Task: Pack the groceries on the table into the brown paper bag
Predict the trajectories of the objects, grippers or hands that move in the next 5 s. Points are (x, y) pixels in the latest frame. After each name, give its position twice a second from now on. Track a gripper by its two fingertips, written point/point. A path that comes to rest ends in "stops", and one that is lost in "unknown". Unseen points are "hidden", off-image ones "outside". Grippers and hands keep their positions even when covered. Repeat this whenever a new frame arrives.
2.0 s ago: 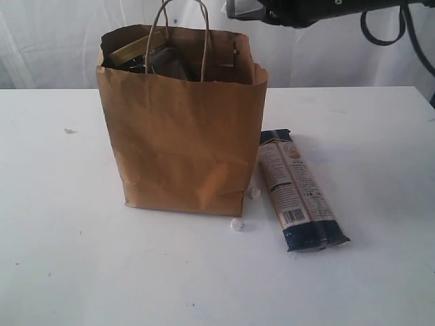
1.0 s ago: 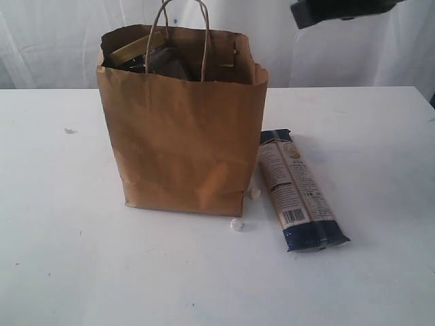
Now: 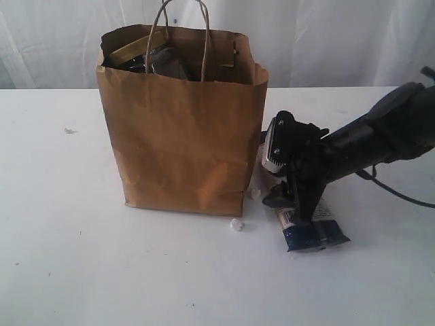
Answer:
small white wrapped candy: (254, 193) (254, 193) hidden (259, 192) (270, 227) (265, 207) hidden (224, 56) hidden hidden hidden
robot's right gripper: (266, 205)/(271, 175) (251, 213)/(257, 186) (250, 205)/(255, 191) (253, 182)/(254, 181) (291, 225)/(292, 224) (288, 271)/(289, 271) outside (229, 43)/(230, 43) (223, 45)/(228, 45) (351, 58)/(351, 58) (401, 177)/(401, 177)

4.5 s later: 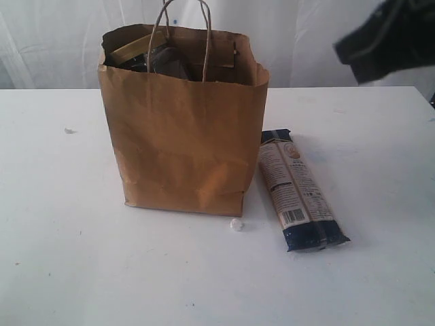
small white wrapped candy: (237, 224) (237, 224) (237, 224) (237, 224) hidden hidden hidden hidden hidden hidden (272, 50)
robot's right gripper: (351, 58)/(351, 58) (401, 177)/(401, 177) (310, 258)/(310, 258) (242, 202)/(243, 202) (224, 242)/(249, 226) (214, 239)/(240, 225) (223, 233)/(248, 223) (229, 231)/(239, 227) (255, 249)/(263, 246) (175, 234)/(184, 230) (288, 53)/(294, 58)

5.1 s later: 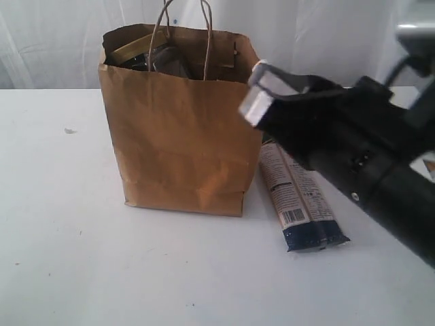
robot's right gripper: (253, 75)/(260, 78) (236, 16)/(243, 18) (322, 37)/(329, 34) (255, 31)/(261, 32) (218, 13)/(223, 14) (194, 32)/(211, 34) (241, 31)/(241, 31) (417, 117)/(417, 117) (332, 171)/(393, 144) (290, 149)/(347, 137) (269, 167)/(318, 156)

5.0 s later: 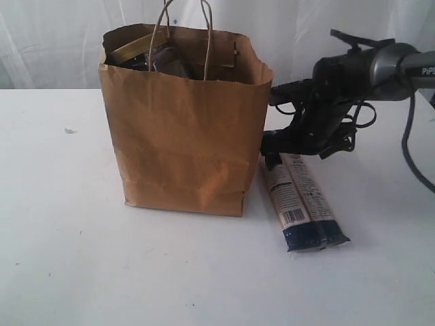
long noodle packet with blue ends: (298, 190) (298, 189) (305, 183) (339, 152) (330, 74) (315, 1) (202, 3) (216, 27) (225, 57) (221, 66) (219, 68)
robot's right gripper: (269, 167)/(318, 156) (259, 174)/(305, 163) (275, 170)/(295, 165) (321, 138)/(341, 134) (382, 54)/(412, 53) outside outside outside outside outside outside

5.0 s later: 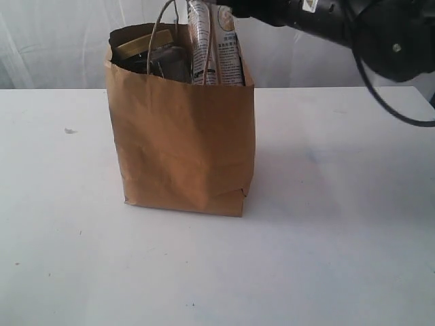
robot's right gripper: outside (410, 80)/(410, 80) (429, 230)/(429, 230) outside outside outside outside outside outside outside outside

